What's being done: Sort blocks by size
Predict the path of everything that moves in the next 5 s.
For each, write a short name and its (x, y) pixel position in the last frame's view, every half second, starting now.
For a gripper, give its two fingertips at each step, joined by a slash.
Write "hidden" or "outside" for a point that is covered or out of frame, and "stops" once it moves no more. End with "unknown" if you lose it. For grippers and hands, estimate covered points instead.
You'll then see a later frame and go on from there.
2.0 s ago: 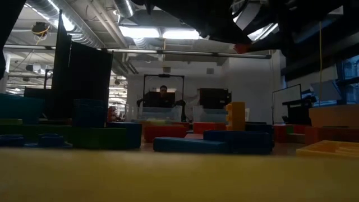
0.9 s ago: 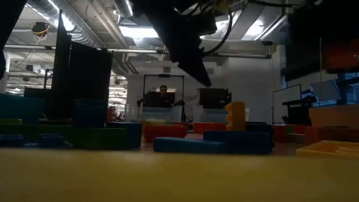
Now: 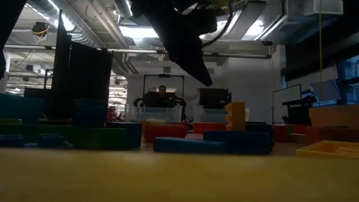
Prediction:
orange studded brick: (236, 117) (236, 117) (236, 117) (236, 117) (236, 117) (236, 117) (236, 115) (219, 69) (25, 14) hidden hidden
robot's left gripper: (210, 84)/(210, 84) (221, 76)/(218, 73) (219, 70)/(214, 64) (222, 77)/(220, 74) (232, 95)/(235, 94) (234, 111)/(238, 111) (237, 119)/(239, 121) (215, 59)/(215, 55) (29, 20)/(10, 2) outside outside
robot's right gripper: outside outside outside outside outside/(353, 59) outside/(353, 59) outside/(351, 58) (338, 38)/(325, 54) (290, 52)/(289, 60) (271, 76)/(275, 79) (262, 82)/(264, 85)

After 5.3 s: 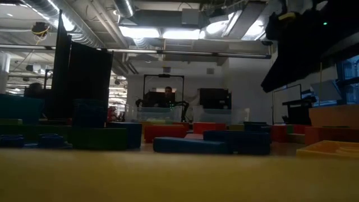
red rectangular block: (279, 134) (279, 134) (279, 134) (270, 134) (261, 134) (256, 134) (256, 134) (255, 130) (243, 115) (219, 91) (196, 67)
robot's left gripper: outside (51, 34)/(53, 25) (105, 52)/(107, 47) (127, 52)/(131, 46) (153, 27)/(155, 21) (155, 31)/(158, 25) (155, 31)/(158, 25) (154, 32)/(157, 26) (155, 31)/(158, 25) (159, 58)/(162, 59) (176, 57)/(182, 63)
robot's right gripper: (261, 87)/(263, 91) (264, 98)/(266, 100) (270, 127)/(271, 125) (266, 131)/(266, 130) (229, 90)/(229, 90) (239, 93)/(239, 94) (246, 103)/(248, 105) (256, 138)/(258, 135) (232, 117)/(234, 116) (193, 72)/(194, 72) (187, 68)/(189, 69)

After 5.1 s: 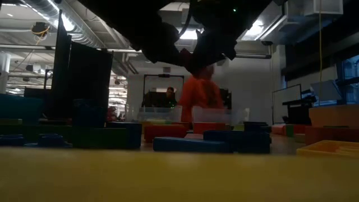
red rectangular block: (191, 62) (191, 63) (191, 63) (190, 92) (193, 122) (195, 128) (195, 128) (195, 128) (195, 128) (195, 128) (158, 97)
robot's left gripper: (177, 58)/(183, 64) (179, 61)/(186, 66) (181, 63)/(183, 64) (182, 63)/(182, 63) (182, 64)/(182, 64) (200, 81)/(200, 81) (202, 83)/(202, 83) (204, 107)/(207, 105) (201, 128)/(207, 127) (203, 133)/(205, 133) (202, 95)/(202, 95)
robot's right gripper: (187, 68)/(189, 69) (185, 66)/(186, 67) (185, 66)/(187, 67) (182, 64)/(188, 68) (190, 72)/(192, 73) (238, 83)/(239, 82) (244, 79)/(245, 79) (258, 66)/(258, 66) stops

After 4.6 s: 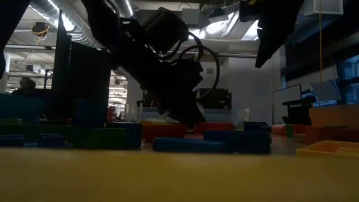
red rectangular block: (195, 128) (149, 89) (122, 66) hidden hidden hidden hidden hidden hidden hidden hidden
robot's left gripper: (204, 131)/(205, 131) (191, 83)/(192, 83) (66, 68)/(65, 67) (11, 63)/(9, 63) (0, 81)/outside (14, 91)/(10, 92) (17, 92)/(13, 92) (19, 92)/(15, 92) (53, 88)/(50, 84) (64, 86)/(63, 81) (66, 86)/(64, 81)
robot's right gripper: (257, 66)/(258, 66) (254, 69)/(254, 69) (244, 74)/(245, 74) (234, 87)/(236, 87) (235, 111)/(241, 109) (240, 123)/(244, 119) (241, 124)/(245, 120) (242, 132)/(245, 129) (228, 118)/(228, 118) (231, 114)/(231, 113) (237, 116)/(221, 111)

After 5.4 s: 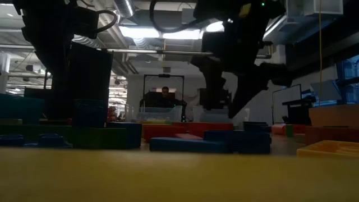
yellow arch block: hidden hidden hidden (179, 94) (169, 81) (158, 78) (153, 81) (153, 80) (153, 80) (153, 80) (106, 67)
robot's left gripper: (67, 85)/(65, 81) (70, 85)/(68, 80) (74, 83)/(72, 78) (102, 69)/(102, 62) (129, 49)/(126, 44) (134, 52)/(130, 48) (136, 59)/(133, 56) (144, 81)/(140, 85) (148, 87)/(146, 91) (147, 89)/(146, 91) (103, 84)/(100, 83)
robot's right gripper: (228, 119)/(208, 111) (230, 139)/(209, 130) (232, 142)/(219, 137) (207, 116)/(197, 110) (175, 85)/(173, 78) (170, 81)/(169, 77) (165, 78)/(164, 74) (164, 78)/(164, 75) (164, 77)/(163, 74) (164, 78)/(164, 74) (213, 99)/(208, 93)

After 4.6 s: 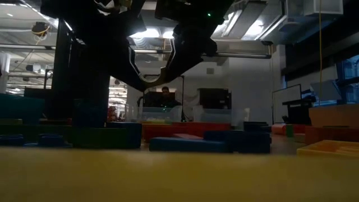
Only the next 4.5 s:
yellow arch block: (153, 80) (94, 63) (64, 69) (33, 75) (2, 80) hidden hidden hidden hidden hidden
robot's left gripper: (146, 88)/(145, 89) (84, 84)/(80, 82) outside outside outside outside outside outside outside outside
robot's right gripper: (166, 79)/(166, 74) (225, 101)/(218, 96) (242, 102)/(234, 101) (283, 110)/(270, 106) (263, 126)/(253, 120) (255, 127)/(247, 120) (238, 127)/(235, 122) (239, 137)/(239, 133) (234, 135)/(234, 133) (212, 93)/(212, 90)

